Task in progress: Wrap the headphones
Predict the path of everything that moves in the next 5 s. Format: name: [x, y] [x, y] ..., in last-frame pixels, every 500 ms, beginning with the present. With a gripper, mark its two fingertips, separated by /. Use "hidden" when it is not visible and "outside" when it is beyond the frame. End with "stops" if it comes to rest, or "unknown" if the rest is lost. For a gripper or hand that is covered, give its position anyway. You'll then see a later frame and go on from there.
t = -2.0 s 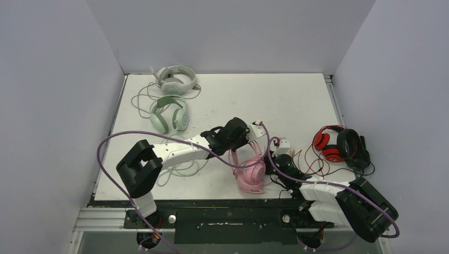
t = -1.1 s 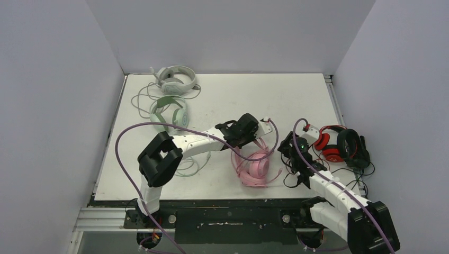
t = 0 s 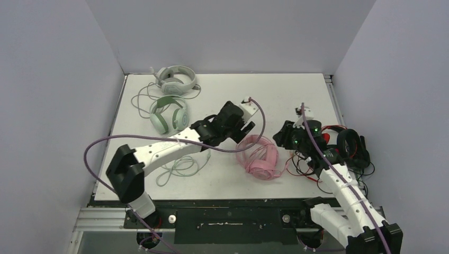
pink headphones: [258, 158] [258, 158] [258, 157] [258, 156] [259, 148] [262, 130] [265, 107] [265, 102] stops
mint green headphones: [170, 114] [170, 114] [170, 114] [170, 114] [170, 114] [170, 114] [170, 114] [170, 114] [170, 114] [171, 114] [190, 119]
robot's left gripper: [228, 118]/[241, 131] [203, 130]/[219, 133] [220, 163]/[231, 163] [244, 170]/[244, 170] [247, 170]/[248, 169] [246, 137]/[247, 137] [232, 120]/[233, 119] [195, 108]/[214, 104] [137, 124]/[153, 110] [149, 127]/[162, 115] [171, 123]/[177, 121]
robot's right gripper: [273, 137]/[280, 138] [242, 166]/[257, 160] [243, 177]/[265, 176] [257, 169]/[275, 169] [257, 167]/[273, 167] [259, 142]/[272, 144] [255, 115]/[269, 117] [264, 113]/[286, 115] [269, 122]/[291, 124] [268, 125]/[290, 126] [261, 132]/[281, 130]

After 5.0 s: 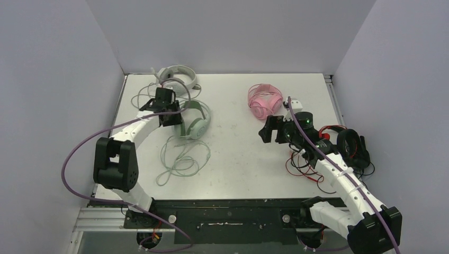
mint green headphones: [192, 120] [217, 155] [218, 156] [219, 156] [223, 150] [244, 123] [256, 111] [256, 108] [257, 113] [259, 135] [245, 154]
robot's left gripper: [174, 124]/[180, 122] [199, 143]/[204, 146] [198, 136]/[207, 142] [179, 131]/[200, 137] [176, 134]/[197, 140] [188, 137]/[205, 148] [197, 140]/[212, 149] [205, 142]/[218, 151] [210, 124]/[211, 124] [212, 91]/[213, 92] [239, 96]/[240, 97]
robot's right gripper: [259, 133]/[279, 131] [237, 149]/[254, 141] [233, 148]/[251, 142] [234, 150]/[249, 145] [245, 142]/[247, 142] [271, 117]/[273, 117] [285, 101]/[288, 100] [282, 98]/[285, 98] [286, 102]/[289, 102] [287, 128]/[290, 128] [260, 146]/[263, 145]

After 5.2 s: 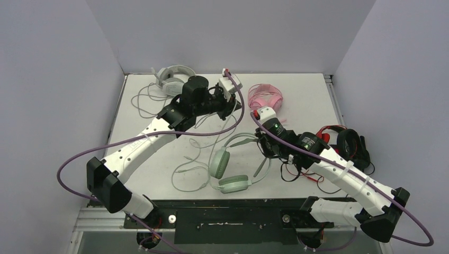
mint green headphones: [237, 163] [226, 150] [218, 156] [233, 159] [251, 133] [271, 101] [284, 75] [271, 72] [261, 99] [237, 143] [237, 147]
robot's left gripper: [241, 105]/[241, 106] [244, 104]/[244, 105] [250, 100]/[250, 101] [235, 113]/[237, 114] [234, 121]/[240, 125] [241, 131]/[245, 136] [252, 150]/[253, 151] [257, 165]/[258, 166] [238, 151]/[239, 152] [217, 125]/[218, 126] [207, 118]/[208, 119]
robot's right gripper: [263, 146]/[265, 144] [258, 132]/[261, 132] [241, 149]/[244, 148] [260, 142]/[263, 141] [282, 118]/[284, 119] [294, 102]/[295, 104] [306, 96]/[307, 99] [303, 89]/[305, 92] [295, 102]/[298, 104] [266, 129]/[269, 128] [263, 139]/[265, 138]

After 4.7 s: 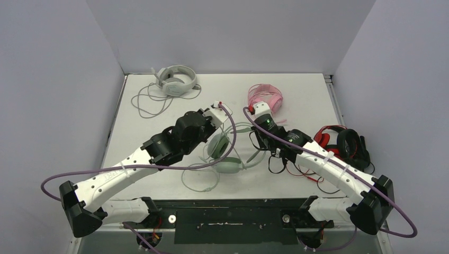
mint green headphones: [233, 149] [239, 145] [237, 148] [234, 156] [234, 153] [235, 129] [238, 115] stops
robot's left gripper: [210, 119]/[211, 120] [206, 118]/[208, 120] [208, 115]/[209, 117] [211, 108]/[216, 113] [220, 118]/[224, 121] [217, 127]/[223, 130] [194, 126]/[206, 129] [170, 126]/[186, 123] [184, 114]/[198, 118] [202, 110]/[211, 121] [205, 103]/[216, 115]
robot's right gripper: [261, 137]/[264, 136] [270, 137]/[273, 136] [267, 140]/[270, 139] [260, 146]/[263, 144] [258, 135]/[261, 134] [268, 112]/[271, 111] [268, 103]/[272, 103] stops

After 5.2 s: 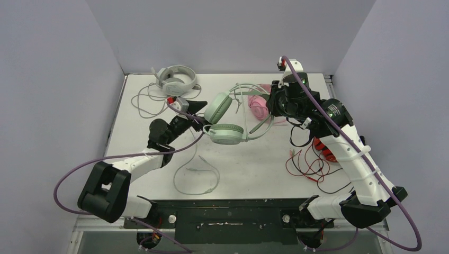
mint green headphones: [237, 115] [238, 112] [247, 76] [265, 65] [272, 71] [259, 95] [242, 128] [234, 141] [229, 146] [229, 139] [215, 103]
robot's left gripper: [208, 102]/[218, 114] [215, 110]/[215, 110] [221, 139]/[222, 139] [224, 162]/[224, 163] [226, 166]/[227, 167] [228, 148]/[228, 149] [213, 114]/[214, 115] [201, 96]/[202, 97] [205, 103]/[206, 103] [210, 109]/[212, 110] [213, 111]/[215, 114]
robot's right gripper: [267, 104]/[271, 104] [269, 101]/[273, 101] [282, 77]/[285, 79] [304, 65]/[307, 67] [305, 78]/[308, 80] [293, 96]/[296, 98] [269, 118]/[272, 117] [263, 130]/[266, 128] [257, 132]/[260, 130] [258, 122]/[262, 121] [250, 93]/[253, 93]

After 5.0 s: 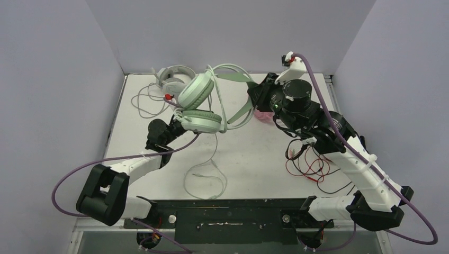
mint green headphones: [213, 100] [215, 75] [242, 65] [266, 78] [243, 132] [231, 147] [227, 143] [221, 120] [220, 91] [235, 70] [245, 56]
robot's left gripper: [214, 112]/[216, 115] [225, 124]/[227, 126] [234, 150]/[235, 150] [227, 147]/[228, 148] [211, 124]/[212, 125] [202, 110]/[203, 111] [207, 112]/[209, 114] [217, 124]/[220, 128] [225, 127]/[231, 133] [232, 130]/[233, 131] [245, 153]/[246, 155]
robot's right gripper: [249, 90]/[252, 91] [251, 68]/[254, 69] [292, 52]/[295, 55] [300, 79]/[303, 80] [272, 120]/[275, 119] [257, 133]/[260, 131] [251, 124]/[254, 122] [247, 93]/[250, 92] [251, 78]/[254, 78] [267, 65]/[271, 67] [286, 62]/[290, 64]

